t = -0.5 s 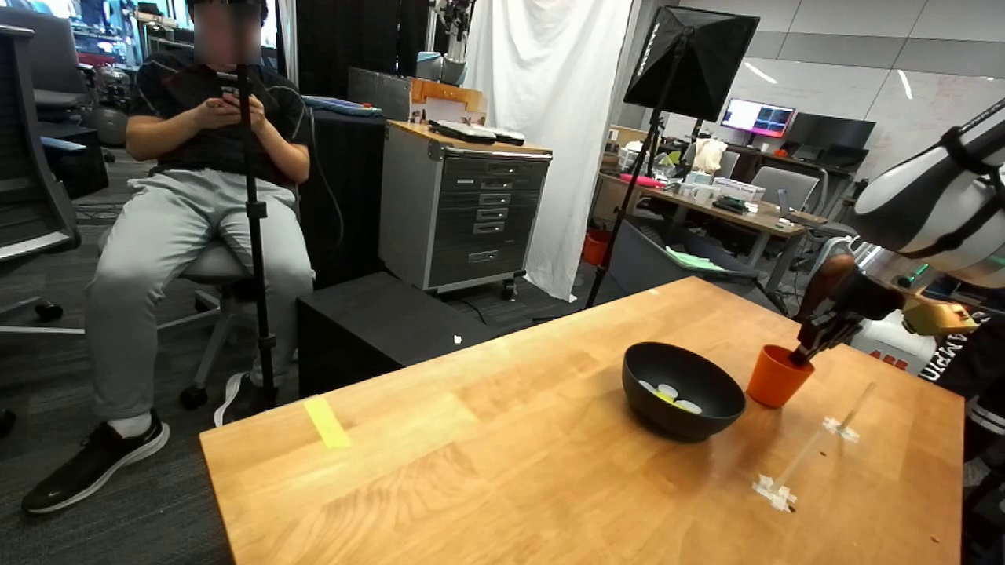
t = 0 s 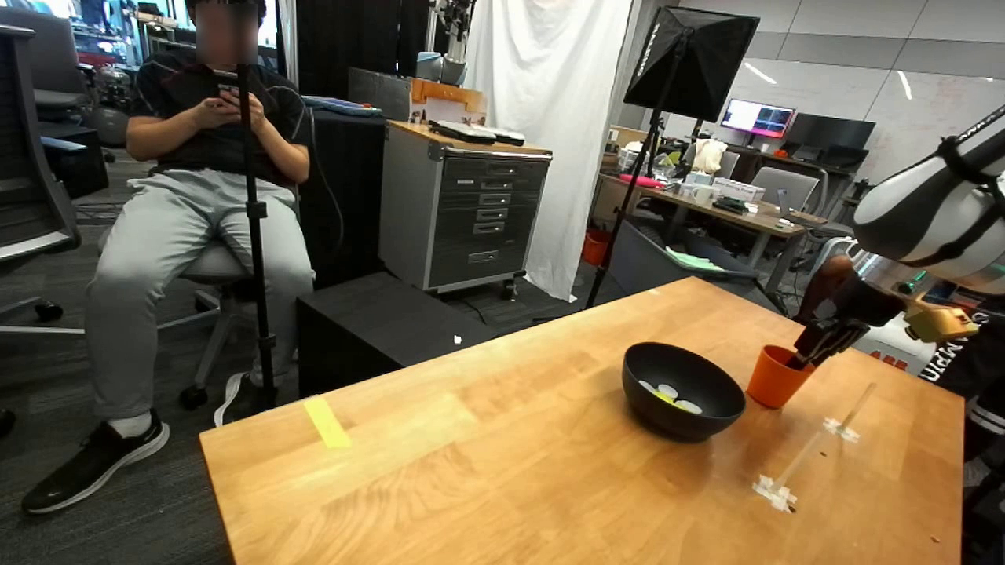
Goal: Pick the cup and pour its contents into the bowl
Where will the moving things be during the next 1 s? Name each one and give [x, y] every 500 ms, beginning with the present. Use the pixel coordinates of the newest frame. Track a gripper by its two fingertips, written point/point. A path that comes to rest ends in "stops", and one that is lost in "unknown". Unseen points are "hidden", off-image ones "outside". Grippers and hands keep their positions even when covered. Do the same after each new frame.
gripper: [808, 367]/[793, 370] [837, 329]/[815, 341] [892, 287]/[887, 303]

